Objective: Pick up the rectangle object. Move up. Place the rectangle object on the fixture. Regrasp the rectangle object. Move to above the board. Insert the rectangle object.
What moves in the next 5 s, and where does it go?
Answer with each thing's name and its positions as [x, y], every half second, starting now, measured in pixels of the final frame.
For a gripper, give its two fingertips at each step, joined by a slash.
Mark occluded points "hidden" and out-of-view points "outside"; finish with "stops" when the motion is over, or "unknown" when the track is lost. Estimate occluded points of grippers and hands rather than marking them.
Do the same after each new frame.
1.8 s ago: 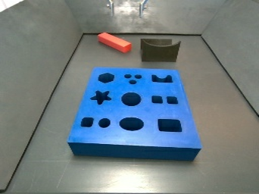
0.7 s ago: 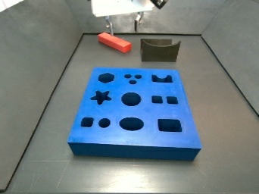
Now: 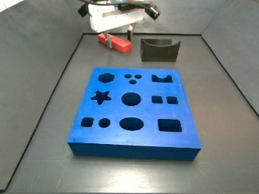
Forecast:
red rectangular block: [115, 43] [114, 44] [114, 44] [113, 43] [113, 42] [113, 36] [113, 31] [113, 27] [113, 23] [113, 18] [113, 13]
gripper: [130, 41]/[112, 47] [124, 47]/[114, 51] [122, 47]/[115, 50] [122, 47]/[114, 50] [121, 46]/[114, 49] [122, 39]/[114, 42] [122, 34]/[114, 37] [122, 31]/[114, 34] [123, 27]/[115, 30] [123, 22]/[114, 25] [123, 17]/[114, 19]

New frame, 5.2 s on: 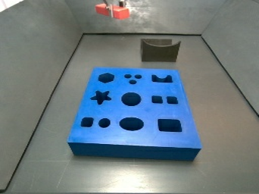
red rectangular block: [113, 11] [112, 4] [113, 0] hidden hidden hidden [157, 2] [159, 6] [161, 9] [162, 10] [161, 21]
gripper: [122, 15]/[114, 17] [122, 7]/[113, 10] outside/[113, 0] outside outside outside [163, 8]/[150, 8] [168, 8]/[155, 9] [173, 8]/[159, 8] [174, 7]/[160, 7] [171, 22]/[158, 21]

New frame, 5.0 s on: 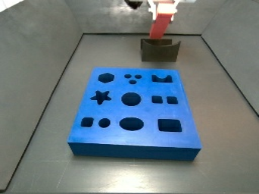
red rectangular block: [161, 21] [161, 35] [161, 41] stops
gripper: [171, 22]/[158, 21] [168, 39]/[156, 39] [179, 31]/[151, 31] [184, 10]/[153, 11] outside outside outside outside outside outside outside

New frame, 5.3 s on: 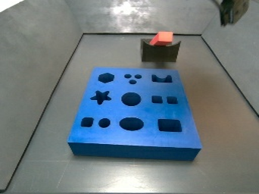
red rectangular block: [161, 41] [161, 41] [161, 41] [159, 36] [159, 20] [159, 4] hidden hidden hidden [135, 1] [137, 5]
gripper: outside [181, 20]/[154, 20] [177, 39]/[152, 39] [168, 43]/[157, 43] [168, 22]/[157, 23] outside/[158, 0] outside outside outside outside outside

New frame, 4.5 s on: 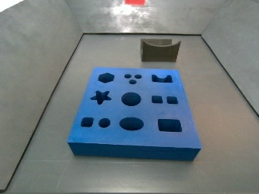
red rectangular block: [135, 1] [137, 5] [139, 9] [141, 14] [157, 27] [177, 36] [194, 48] [194, 66] [186, 81] [180, 89] [176, 98]
gripper: outside outside outside outside outside [204, 9]/[170, 9] [216, 45]/[183, 47] [210, 66]/[179, 68] [203, 77]/[174, 79] [196, 89]/[169, 91] [190, 98]/[165, 100]

